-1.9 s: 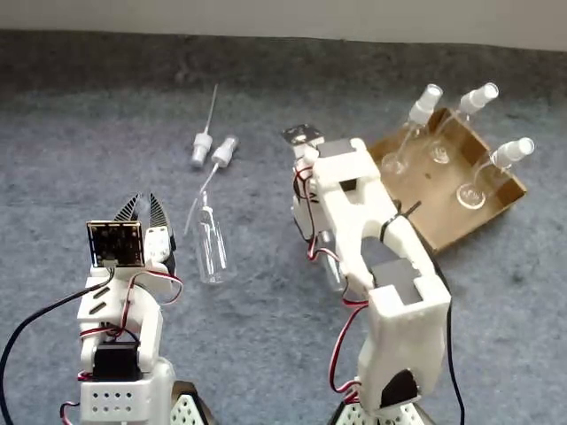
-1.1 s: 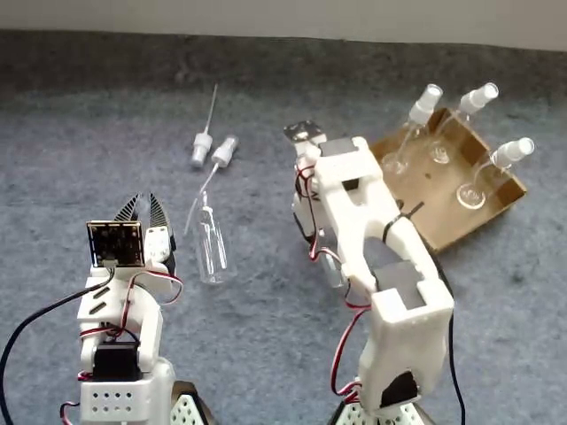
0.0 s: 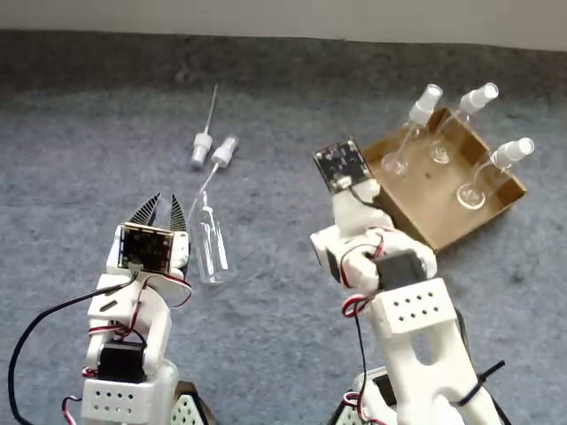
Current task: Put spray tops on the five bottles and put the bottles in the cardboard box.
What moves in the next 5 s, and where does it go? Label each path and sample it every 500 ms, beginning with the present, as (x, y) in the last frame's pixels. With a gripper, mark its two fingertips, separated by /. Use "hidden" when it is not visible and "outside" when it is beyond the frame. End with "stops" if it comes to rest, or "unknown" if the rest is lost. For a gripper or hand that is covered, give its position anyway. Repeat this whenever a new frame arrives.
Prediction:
clear plastic bottle: hidden (348, 243) (348, 231) (348, 226) (348, 222) (348, 217) (348, 217) (348, 217) (348, 217) (348, 217) (343, 219)
left gripper: (160, 192)/(173, 194) (190, 204)/(203, 206) (176, 205)/(190, 210) (182, 187)/(198, 195) (188, 170)/(207, 180) (193, 152)/(215, 165) (201, 147)/(225, 162) (208, 148)/(231, 162) (212, 151)/(231, 161) (219, 148)/(235, 158) (233, 130)/(253, 140)
right gripper: (324, 243)/(368, 234) (320, 221)/(369, 218) (325, 214)/(372, 210) (327, 208)/(374, 203) (328, 202)/(376, 197) (330, 196)/(378, 190) (330, 196)/(378, 190) (330, 196)/(378, 190) (330, 196)/(378, 190) (330, 196)/(378, 190) (323, 200)/(370, 192)

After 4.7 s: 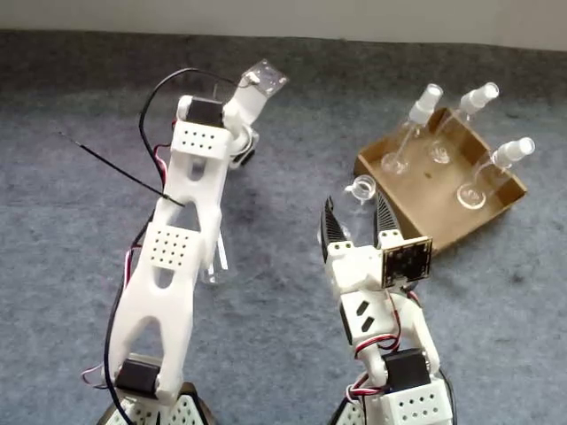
clear plastic bottle: (348, 217) (339, 220) (330, 224) (321, 228) (321, 228) (321, 228) (321, 228) (321, 228) (314, 230) stops
white spray top with tube: hidden hidden hidden (273, 111) (290, 151) (300, 190) (285, 220) (306, 161) (306, 131) (311, 137) (313, 180)
left gripper: (222, 147)/(238, 157) (240, 118)/(262, 128) (258, 89)/(286, 100) (276, 60)/(310, 72) (297, 108)/(329, 120) (311, 151)/(341, 165) (296, 177)/(327, 195) (307, 121)/(338, 136) (300, 91)/(335, 104) (302, 100)/(336, 114) (302, 151)/(331, 166)
right gripper: (330, 196)/(378, 190) (318, 203)/(364, 192) (307, 210)/(351, 194) (295, 217)/(337, 197) (295, 217)/(337, 197) (295, 217)/(337, 197) (295, 217)/(337, 197) (295, 217)/(337, 197) (289, 220)/(329, 198) (286, 221)/(325, 199) (286, 222)/(325, 201)

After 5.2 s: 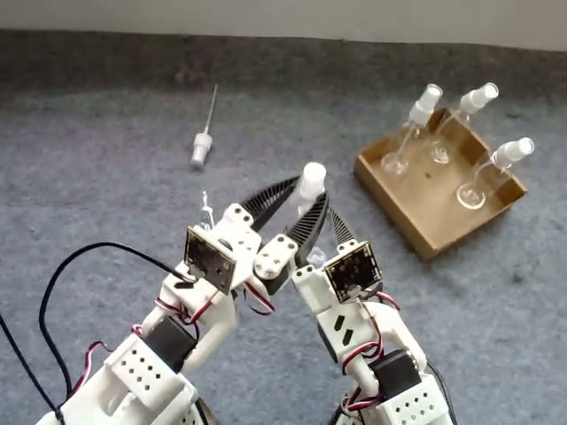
clear plastic bottle: (313, 232) (313, 234) (314, 235) (316, 235) (318, 235) (319, 235) (320, 234) (337, 230) (352, 215) (354, 187) (332, 182)
white spray top with tube: (312, 201) (309, 211) (307, 217) (307, 219) (304, 223) (301, 218) (300, 212) (330, 205) (352, 186) (358, 154) (334, 147)
left gripper: (300, 175)/(327, 191) (294, 187)/(321, 202) (290, 195)/(318, 209) (290, 198)/(318, 212) (288, 203)/(314, 218) (278, 209)/(316, 232) (266, 204)/(315, 232) (251, 200)/(278, 216) (262, 212)/(277, 219) (293, 234)/(303, 239) (297, 237)/(308, 243)
right gripper: (286, 223)/(325, 203) (286, 228)/(323, 204) (286, 230)/(323, 204) (287, 230)/(324, 202) (288, 232)/(323, 202) (288, 230)/(322, 200) (289, 228)/(323, 200) (308, 219)/(351, 201) (323, 200)/(371, 188) (321, 176)/(372, 164) (297, 174)/(347, 160)

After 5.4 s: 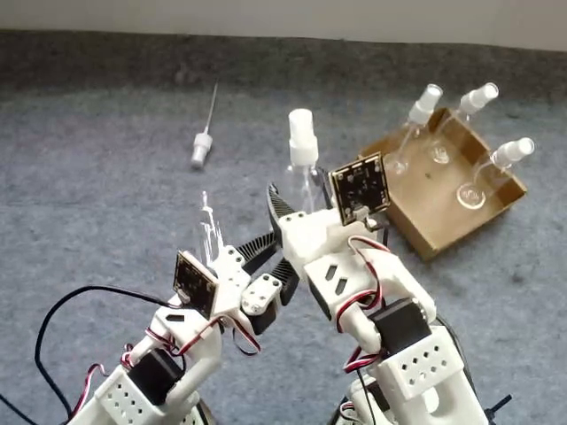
clear plastic bottle: (306, 193) (306, 188) (306, 189) (307, 189) (359, 193) hidden hidden hidden hidden hidden hidden
white spray top with tube: (304, 158) (317, 162) (328, 175) (330, 179) (377, 193) hidden hidden hidden hidden hidden hidden
left gripper: (285, 229)/(299, 237) (281, 222)/(295, 230) (283, 222)/(296, 229) (283, 220)/(295, 228) (284, 219)/(296, 221) stops
right gripper: (271, 183)/(320, 167) (276, 176)/(333, 159) (284, 180)/(344, 163) (284, 182)/(346, 166) (337, 184)/(392, 171) (402, 174)/(450, 175) (428, 173)/(472, 179) (427, 178)/(469, 183) (428, 178)/(469, 182) (431, 173)/(472, 177) (423, 173)/(465, 176)

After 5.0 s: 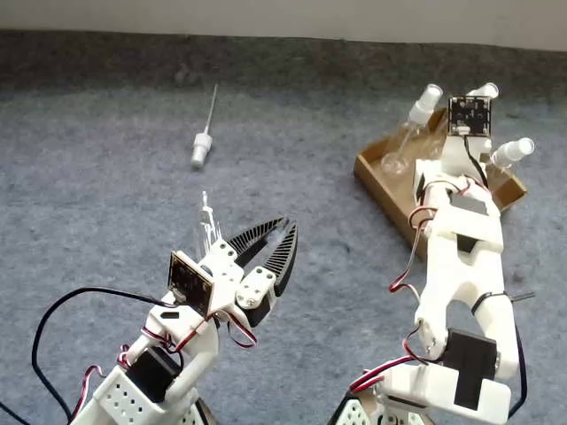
white spray top with tube: (503, 159) (503, 159) (503, 159) (503, 159) (512, 170) (520, 181) (529, 191) hidden (500, 257) hidden (500, 257)
left gripper: (285, 218)/(296, 222) (285, 218)/(296, 222) (285, 218)/(296, 222) (285, 218)/(296, 222) (285, 218)/(296, 222) (285, 218)/(296, 222) (285, 218)/(296, 222) (285, 218)/(296, 222) (285, 218)/(296, 222) (265, 205)/(277, 211) (169, 168)/(184, 169)
right gripper: (423, 173)/(465, 176) (422, 173)/(464, 176) (422, 170)/(464, 174) (420, 170)/(465, 174) (424, 165)/(478, 169) (428, 159)/(490, 164) (431, 154)/(502, 159) (439, 138)/(511, 143) (451, 116)/(529, 121) (441, 97)/(526, 101) (360, 122)/(441, 109)

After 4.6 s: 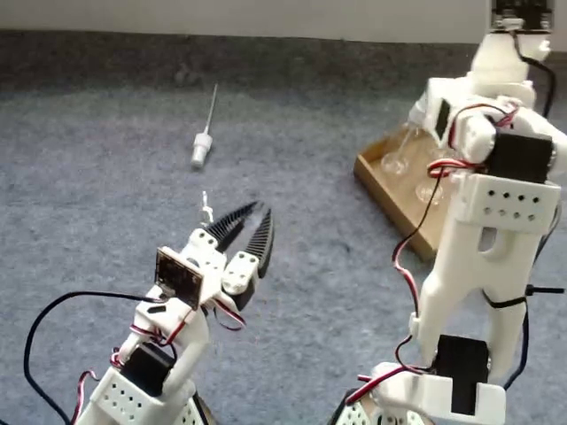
clear plastic bottle: (211, 241) (211, 241) (211, 241) (211, 241) (211, 241) (211, 241) hidden (211, 236) (214, 221) (255, 199) (301, 199)
left gripper: (258, 201)/(270, 207) (147, 159)/(163, 159) (68, 195)/(82, 192) (54, 245)/(67, 241) (48, 275)/(60, 270) (55, 273)/(66, 269) (60, 274)/(72, 269) (62, 275)/(74, 271) stops
right gripper: (435, 95)/(522, 98) (341, 129)/(421, 112) (239, 200)/(297, 170) (210, 231)/(263, 205) (192, 249)/(244, 228) (192, 249)/(246, 232) (195, 255)/(243, 237) (198, 255)/(236, 237) (204, 243)/(241, 224) (245, 222)/(283, 205) (290, 220)/(329, 205)

